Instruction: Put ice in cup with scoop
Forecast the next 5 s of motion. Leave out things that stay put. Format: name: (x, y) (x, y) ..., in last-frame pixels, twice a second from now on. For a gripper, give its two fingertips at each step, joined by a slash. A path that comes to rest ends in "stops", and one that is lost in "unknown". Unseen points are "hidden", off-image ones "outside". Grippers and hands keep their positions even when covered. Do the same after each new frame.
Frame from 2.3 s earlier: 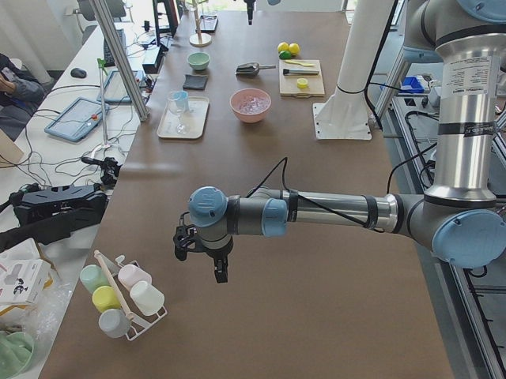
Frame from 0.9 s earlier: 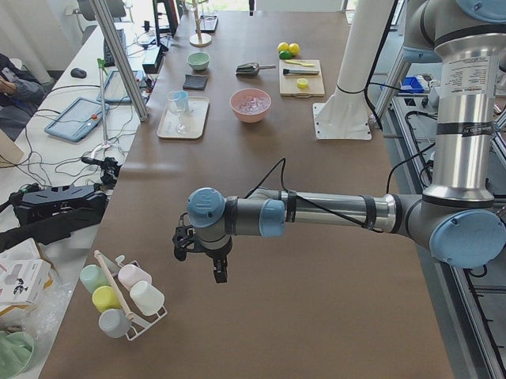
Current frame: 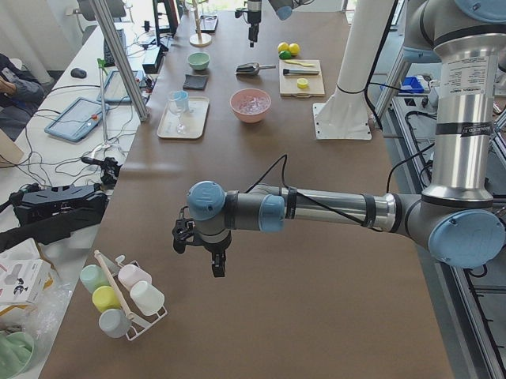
metal scoop: (251, 69) (251, 69) (251, 69) (251, 69) (251, 69) (252, 68) (252, 64) (253, 61) (254, 59) (258, 53) (254, 55)
robot's left gripper: (221, 271)/(222, 243) (219, 260)/(221, 233) (217, 235)/(225, 211) (220, 206)/(229, 186) (224, 183)/(231, 164) (240, 165)/(243, 147) (241, 153)/(243, 135) (240, 143)/(241, 125) (242, 132)/(242, 115) (247, 124)/(246, 110) (251, 120)/(250, 112)
robot's right gripper: (252, 48)/(255, 44) (262, 61)/(265, 55) (265, 66)/(267, 59) (266, 72)/(267, 64) (266, 74)/(267, 67) (266, 73)/(267, 70) (268, 69)/(269, 67) (267, 63)/(266, 62) (266, 56)/(263, 55) (264, 48)/(260, 47) (259, 48)/(255, 48)

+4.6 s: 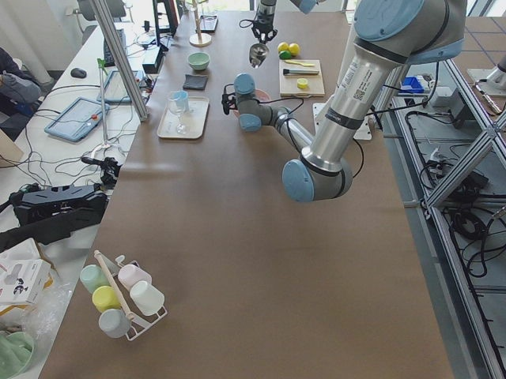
metal scoop: (259, 52) (254, 55) (249, 58) (249, 59) (249, 63) (249, 67) (250, 69) (251, 72) (251, 74) hidden hidden
robot's right gripper: (264, 47)/(260, 46) (258, 49)/(254, 48) (252, 50)/(249, 49) (252, 51)/(248, 50) (253, 51)/(249, 51) (253, 57)/(249, 57) (252, 59)/(248, 59) (252, 58)/(249, 58) (255, 60)/(251, 60) (255, 63)/(251, 63) (253, 67)/(249, 67)

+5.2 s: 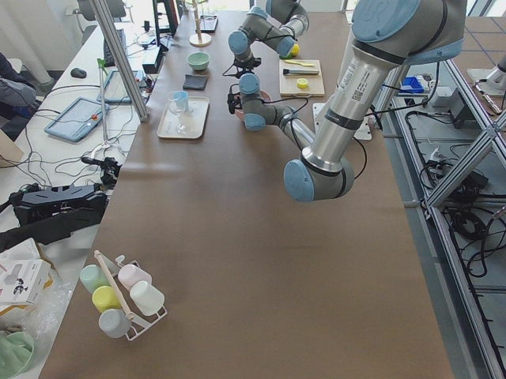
robot's right gripper: (252, 69)/(248, 69) (250, 73)/(246, 73) (250, 76)/(247, 76) (252, 80)/(248, 79) (254, 82)/(250, 81) (253, 84)/(249, 83) (255, 81)/(251, 81) (258, 82)/(254, 81) (259, 83)/(255, 83) (259, 87)/(255, 86) (260, 88)/(256, 87)

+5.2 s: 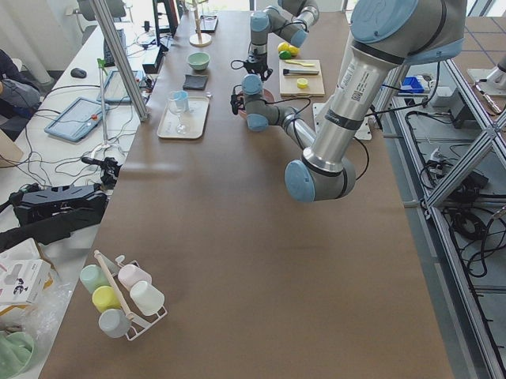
metal scoop: (246, 92) (246, 90) (245, 88) (242, 83) (238, 77) (235, 74) (231, 72) (220, 71) (209, 70) (202, 71) (200, 74)
robot's right gripper: (260, 87)/(257, 86) (261, 86)/(257, 85) (259, 85)/(255, 84) (252, 80)/(248, 79) (251, 79)/(247, 77) (253, 75)/(250, 73) (247, 67)/(245, 65) (234, 66)/(232, 64) (225, 63)/(223, 62) (218, 65)/(216, 63) (214, 67)/(213, 65)

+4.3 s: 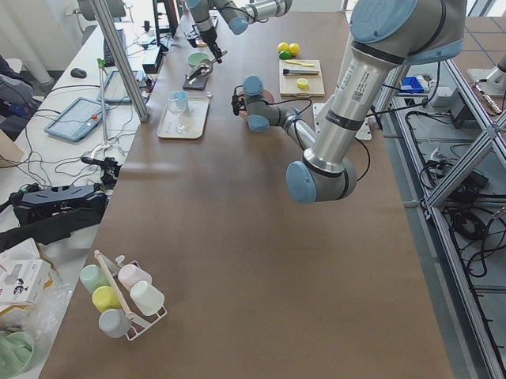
metal scoop: (203, 69) (201, 72) (199, 75) (197, 78) (201, 67) (204, 57) (216, 56) (231, 59) (247, 61) (248, 64) (248, 66)
robot's right gripper: (220, 63)/(219, 61) (215, 66)/(214, 65) (213, 69)/(212, 67) (213, 69)/(212, 67) (213, 68)/(212, 66) (216, 54)/(214, 52) (238, 45)/(237, 43) (252, 48)/(252, 47) (262, 64)/(262, 62) (263, 68)/(263, 66) (262, 71)/(262, 67)

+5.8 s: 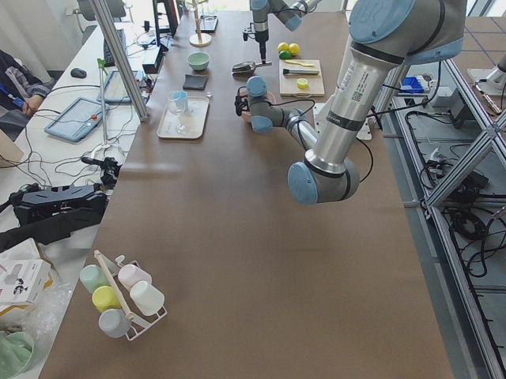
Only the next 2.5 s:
robot's left gripper: (260, 121)/(260, 118) (261, 128)/(260, 113) (259, 142)/(256, 124) (247, 179)/(247, 159) (245, 227)/(248, 204) (245, 262)/(250, 235)
robot's right gripper: (263, 65)/(263, 57) (253, 40)/(252, 32) (246, 10)/(245, 3) (251, 6)/outside stops

